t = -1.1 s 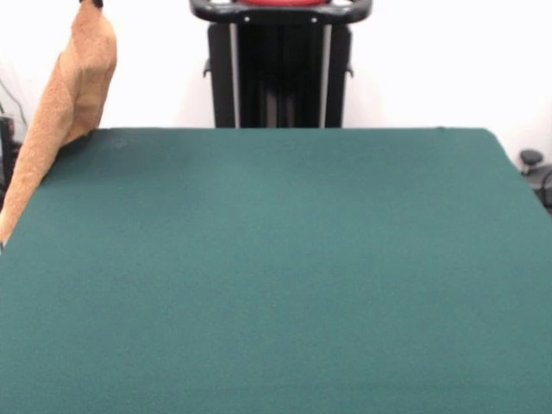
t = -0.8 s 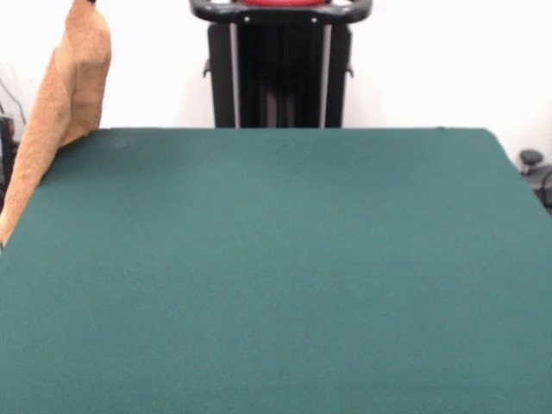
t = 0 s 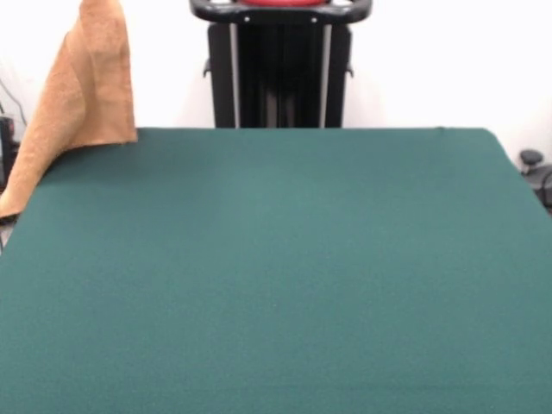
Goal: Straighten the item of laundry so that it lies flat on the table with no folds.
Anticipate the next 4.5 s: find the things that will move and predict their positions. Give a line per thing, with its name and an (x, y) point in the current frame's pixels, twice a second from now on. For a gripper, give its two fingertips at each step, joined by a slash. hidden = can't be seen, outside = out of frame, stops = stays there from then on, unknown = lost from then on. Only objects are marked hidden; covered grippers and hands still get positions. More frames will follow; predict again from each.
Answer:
orange towel: (78, 100) (110, 102) (142, 97) (151, 132) (156, 153) (163, 145) (175, 111) (207, 78) (195, 98) (170, 116)
robot gripper: outside outside outside (154, 33)/(170, 34) (169, 64)/(184, 66) (184, 54)/(199, 55) outside outside outside outside

